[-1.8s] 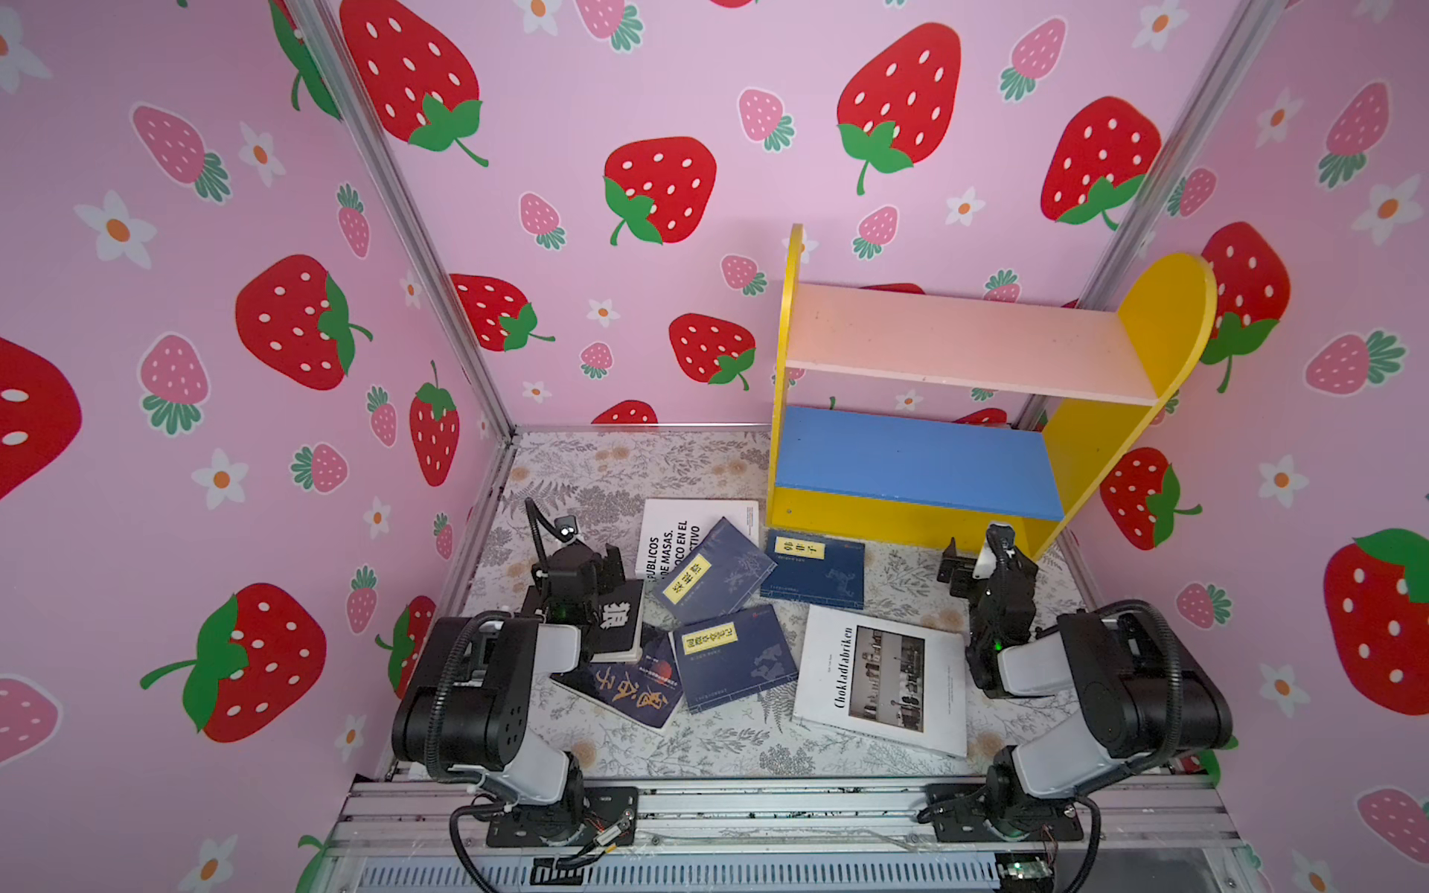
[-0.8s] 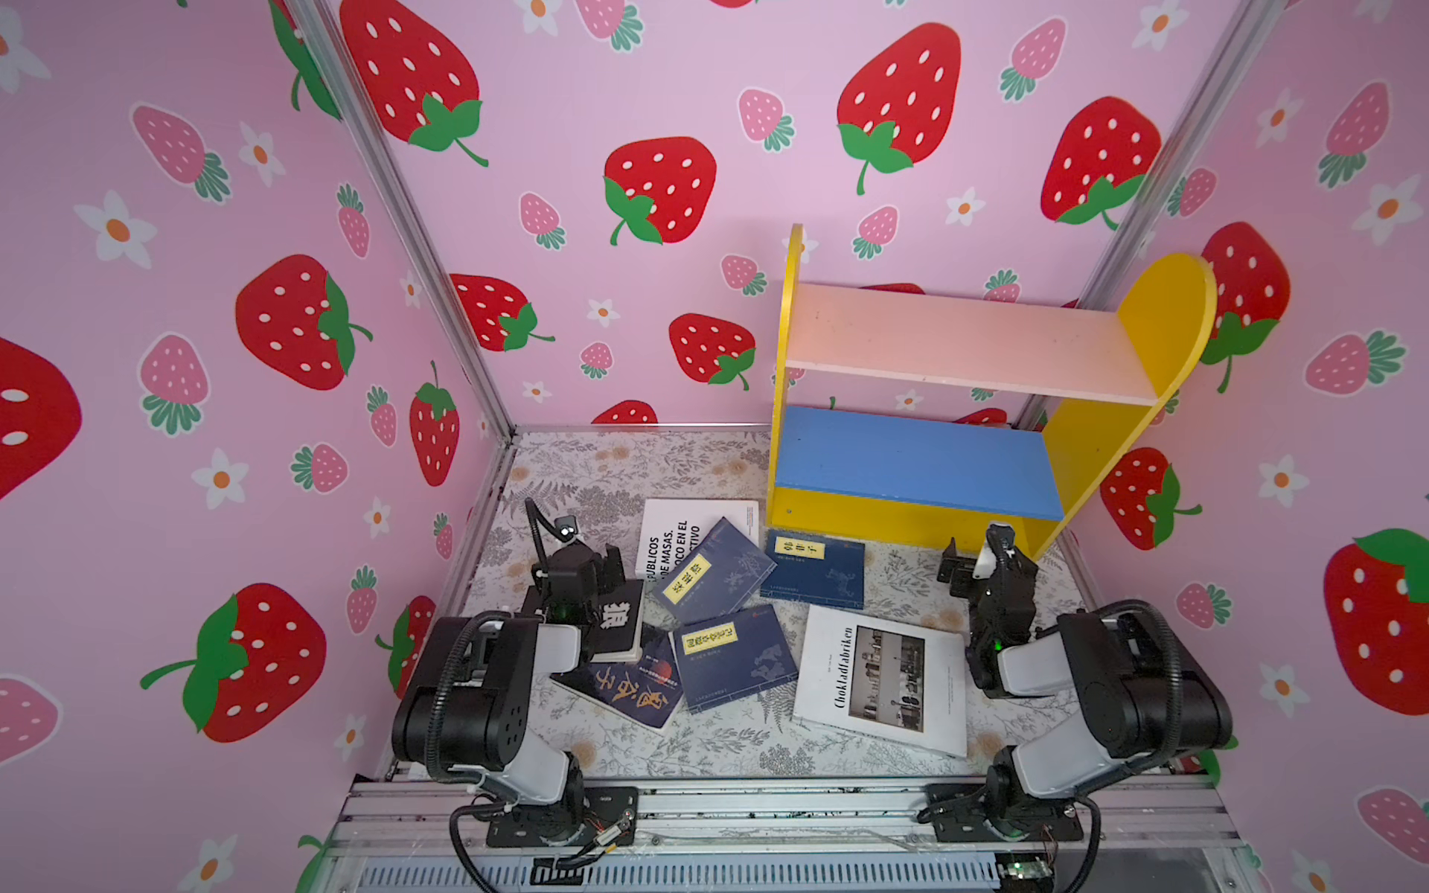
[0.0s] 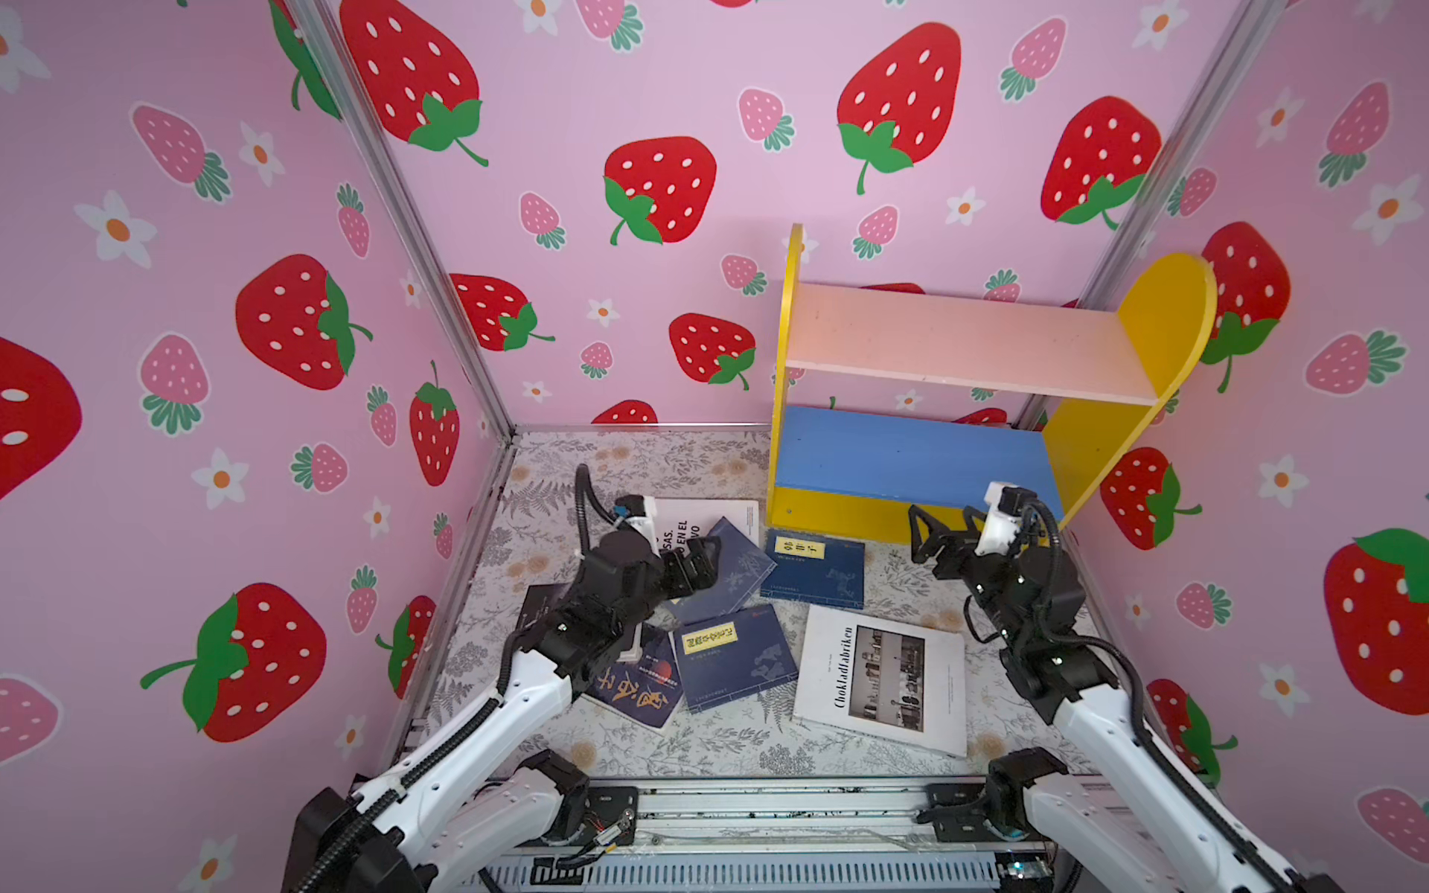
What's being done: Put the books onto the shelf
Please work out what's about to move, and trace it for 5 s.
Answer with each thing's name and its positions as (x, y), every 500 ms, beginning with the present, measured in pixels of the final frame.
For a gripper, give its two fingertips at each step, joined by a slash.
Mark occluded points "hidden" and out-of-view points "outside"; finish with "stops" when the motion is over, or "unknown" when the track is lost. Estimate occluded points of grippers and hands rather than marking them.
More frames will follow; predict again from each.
white book with cover photo: (882, 679) (882, 679) (883, 679) (885, 679) (882, 662) (865, 606) (814, 598) (779, 603) stops
robot's left gripper: (671, 554)/(718, 543) (752, 640)/(801, 636) (766, 641)/(817, 647) (800, 665)/(843, 672) (816, 657)/(853, 654) (802, 576)/(838, 566) (732, 582)/(772, 570) (694, 609)/(737, 599) (713, 619)/(749, 607) (723, 607)/(750, 598) (718, 588)/(740, 580)
robot's right gripper: (912, 510)/(963, 512) (836, 612)/(864, 607) (887, 578)/(937, 598) (920, 627)/(972, 657) (911, 645)/(960, 674) (883, 593)/(924, 619) (820, 582)/(858, 600) (806, 582)/(842, 596) (802, 588)/(838, 601) (799, 584)/(835, 597) (797, 579)/(832, 590)

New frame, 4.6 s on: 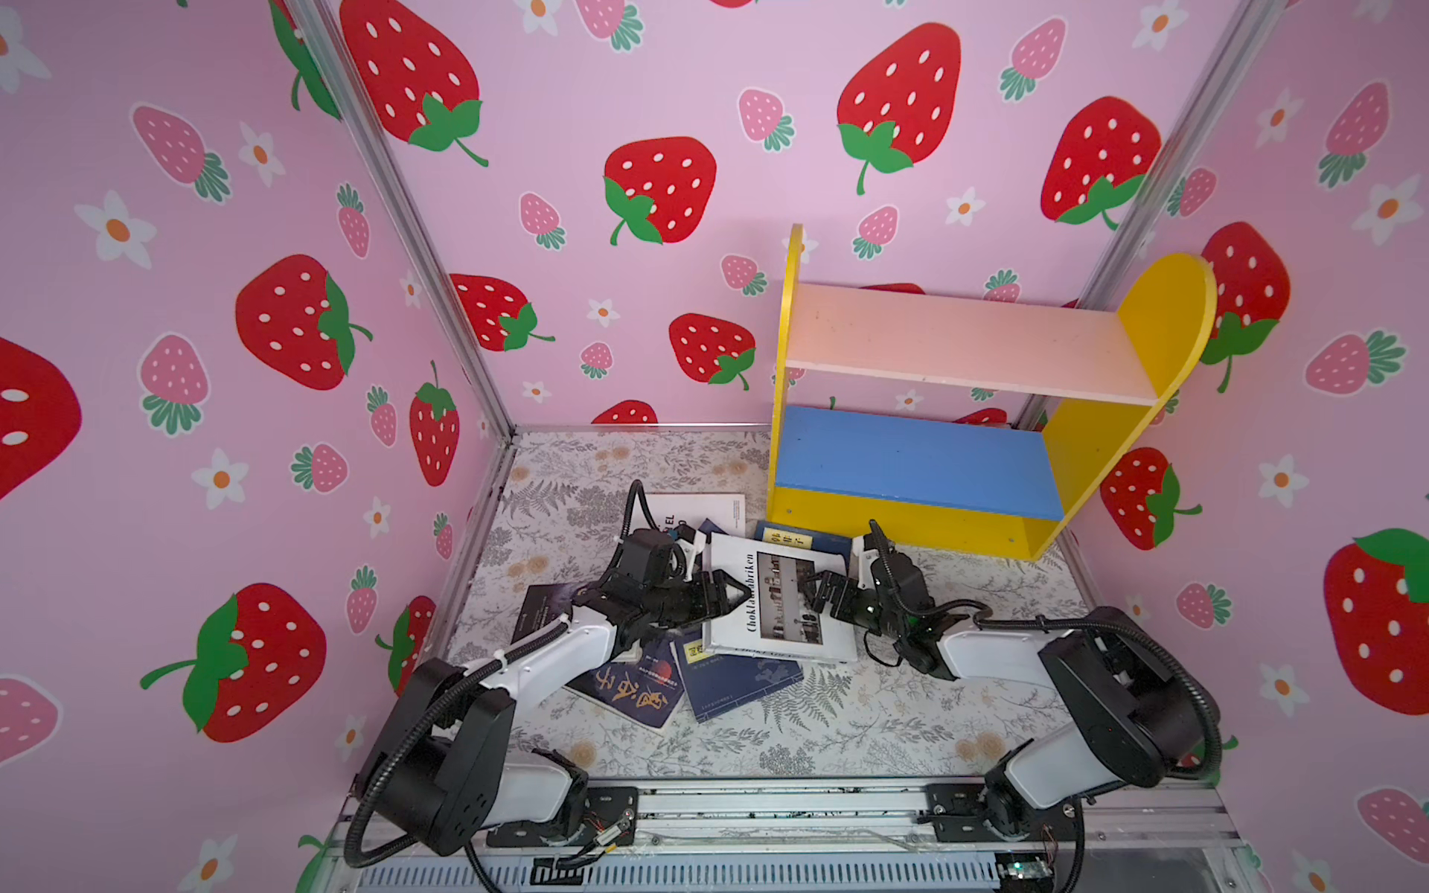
white book with cover photo: (782, 596) (777, 592) (790, 585) (853, 558) (907, 551) (922, 529) (931, 523) (929, 527) (931, 527) (937, 526) (944, 525)
robot's left gripper: (722, 603)/(749, 594) (717, 591)/(737, 584) (733, 585)/(746, 578) (797, 559)/(807, 550) (850, 549)/(859, 540) (870, 533)/(879, 524) (877, 532)/(893, 517) (852, 547)/(886, 524) (857, 546)/(896, 530) (873, 548)/(910, 537) (879, 543)/(911, 536)
robot's right gripper: (799, 583)/(835, 596) (797, 578)/(833, 589) (837, 546)/(872, 561) (922, 534)/(961, 557) (934, 550)/(976, 574) (931, 576)/(973, 603) stops

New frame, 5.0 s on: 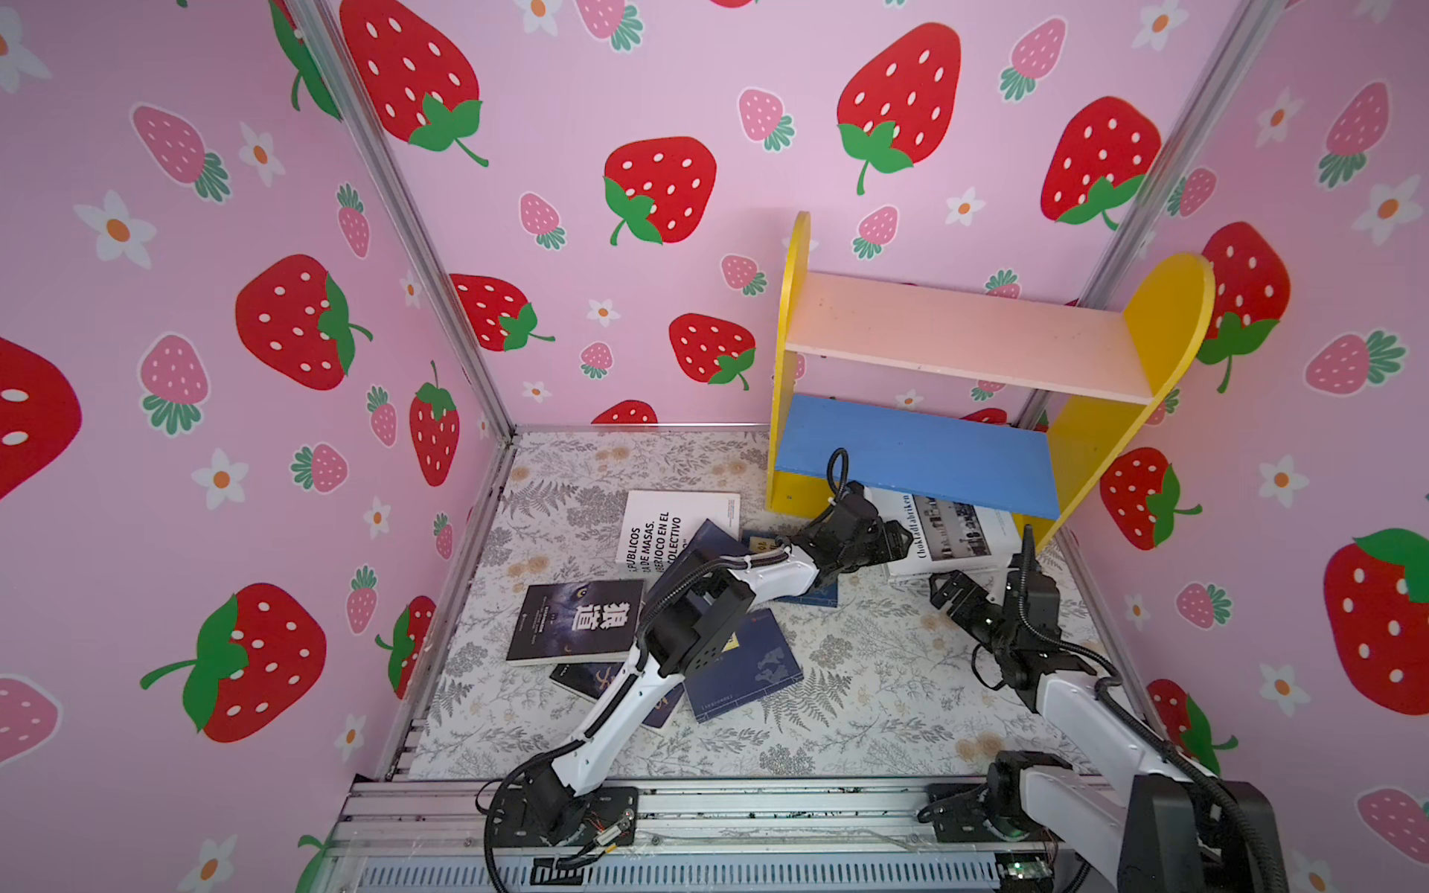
robot's left gripper: (879, 543)/(911, 536) (872, 536)/(910, 526) (850, 556)/(882, 548) (857, 562)/(886, 556) (852, 567)/(879, 562) (867, 558)/(896, 552) (869, 533)/(902, 524) (849, 529)/(891, 517) (835, 544)/(878, 539) (861, 554)/(900, 558) (867, 544)/(900, 545)
robot's right gripper: (932, 578)/(970, 609) (928, 572)/(963, 603) (926, 570)/(958, 599) (927, 571)/(956, 597) (943, 568)/(971, 596) (945, 574)/(973, 604) (941, 578)/(968, 608) (939, 577)/(966, 607) (955, 564)/(983, 595) (1015, 515)/(1040, 547) (1009, 512)/(1034, 542)

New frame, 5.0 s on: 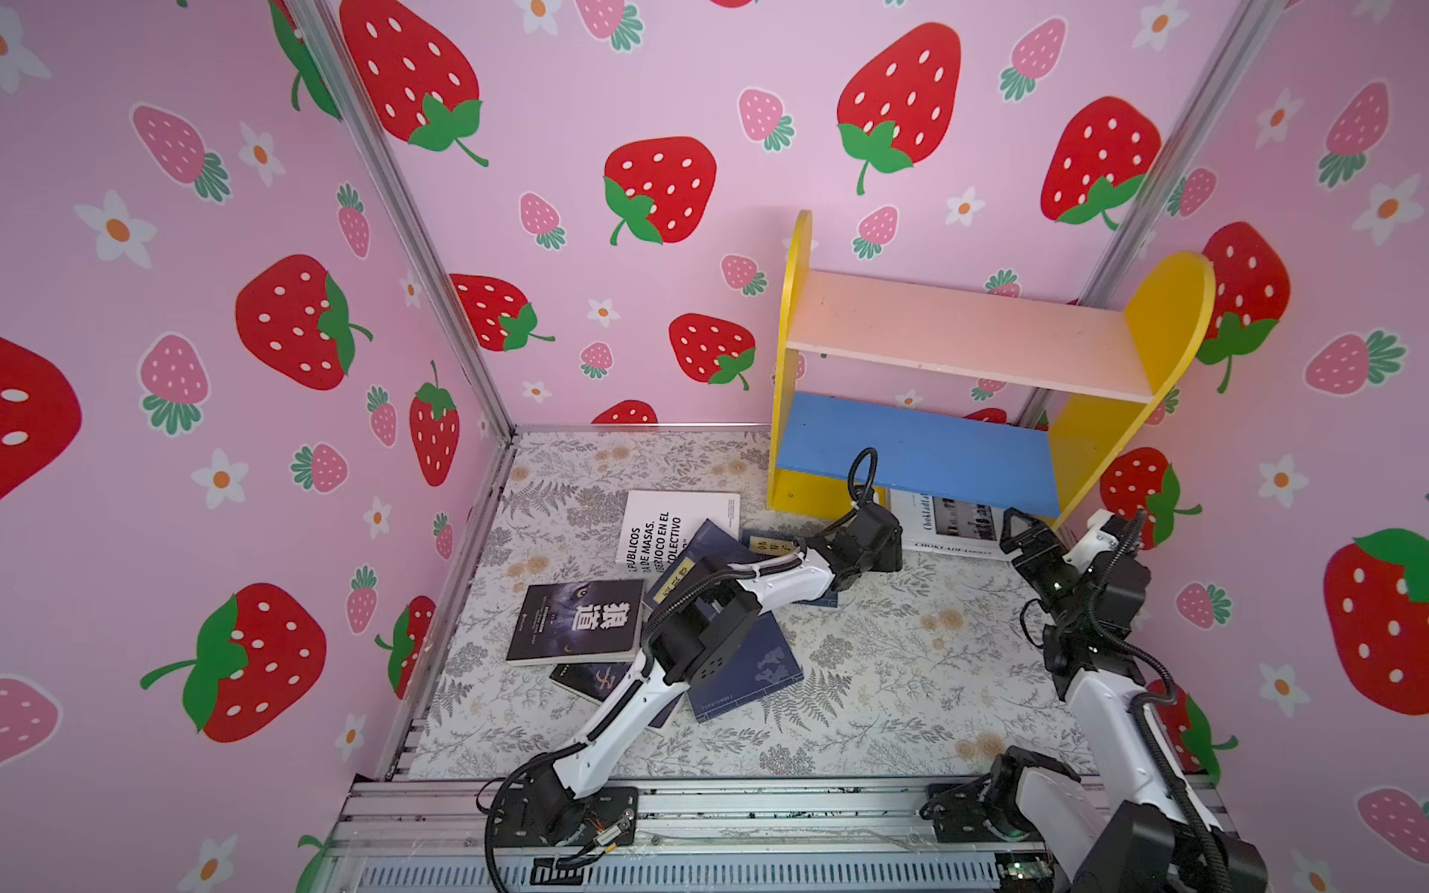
robot's left gripper: (867, 544)/(900, 545) (869, 545)/(901, 544) (875, 542)/(907, 542) (867, 540)/(908, 540) (870, 524)/(917, 526) (892, 510)/(938, 513) (901, 505)/(946, 508) (874, 520)/(919, 522) (852, 546)/(898, 548) (847, 555)/(893, 558) (844, 556)/(892, 559)
robot's right gripper: (1009, 512)/(1034, 542) (1006, 529)/(1031, 561) (987, 559)/(1008, 592) (984, 555)/(1002, 588) (976, 554)/(994, 586) (937, 555)/(960, 581) (936, 565)/(961, 592) (952, 570)/(980, 599) (965, 576)/(988, 596) (964, 563)/(983, 580) (970, 571)/(975, 587)

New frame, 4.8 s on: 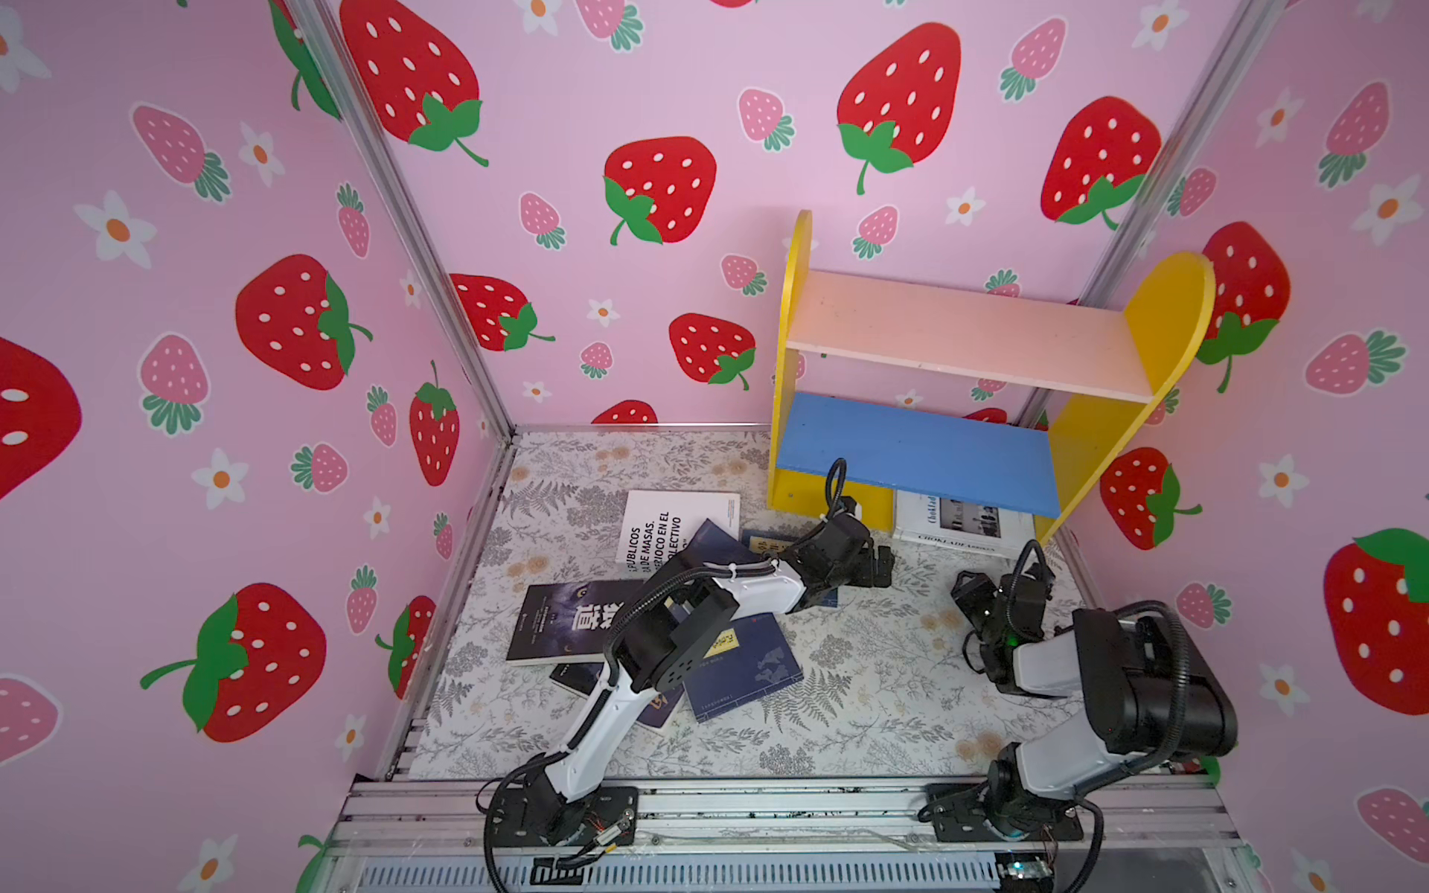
robot's left gripper: (846, 557)/(893, 561) (845, 553)/(892, 556) (847, 549)/(892, 550) (841, 546)/(884, 543) (840, 549)/(883, 546) (853, 531)/(896, 531) (883, 527)/(922, 530) (890, 517)/(927, 520) (890, 513)/(930, 513) (890, 509)/(927, 503) (883, 507)/(922, 500)
robot's right gripper: (963, 575)/(976, 592) (971, 581)/(969, 595) (971, 563)/(968, 575) (972, 552)/(970, 562) (971, 548)/(969, 557) (972, 551)/(969, 561) (967, 551)/(965, 561) stops

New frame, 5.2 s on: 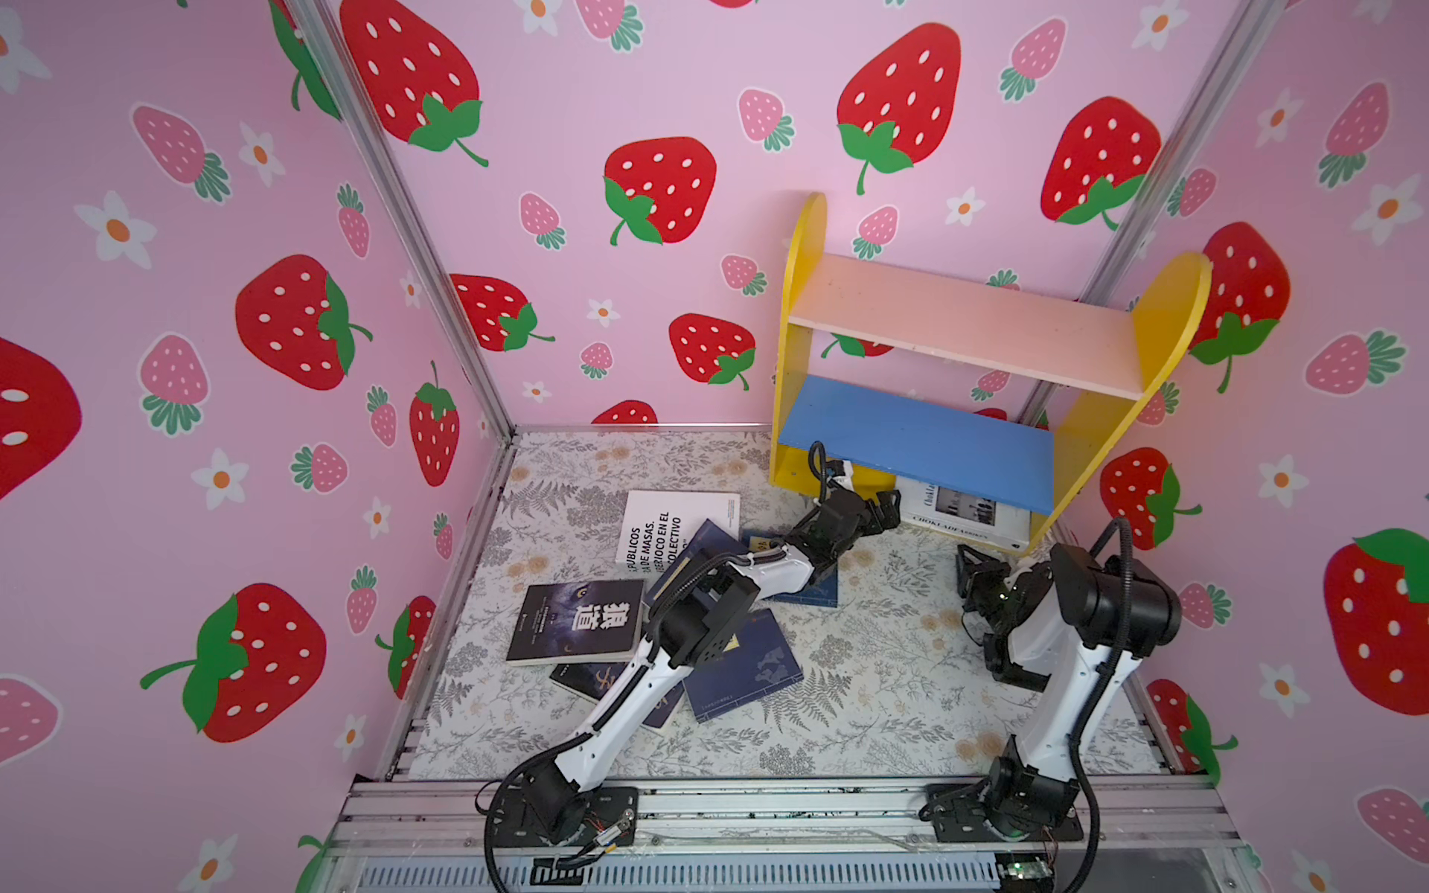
robot's left gripper: (859, 502)/(899, 494) (865, 519)/(894, 517) (870, 524)/(893, 521) (878, 520)/(900, 516) (866, 527)/(899, 522) (817, 509)/(867, 513) (631, 535)/(680, 516) (600, 568)/(642, 543) (617, 550)/(648, 527) (627, 536)/(647, 521) (633, 525)/(641, 518)
robot's right gripper: (959, 552)/(957, 562) (959, 553)/(957, 563) (959, 554)/(957, 564) (960, 555)/(957, 565) (961, 555)/(959, 565) (994, 499)/(1001, 512) (873, 483)/(903, 491) (752, 497)/(791, 501) (719, 511)/(752, 515) stops

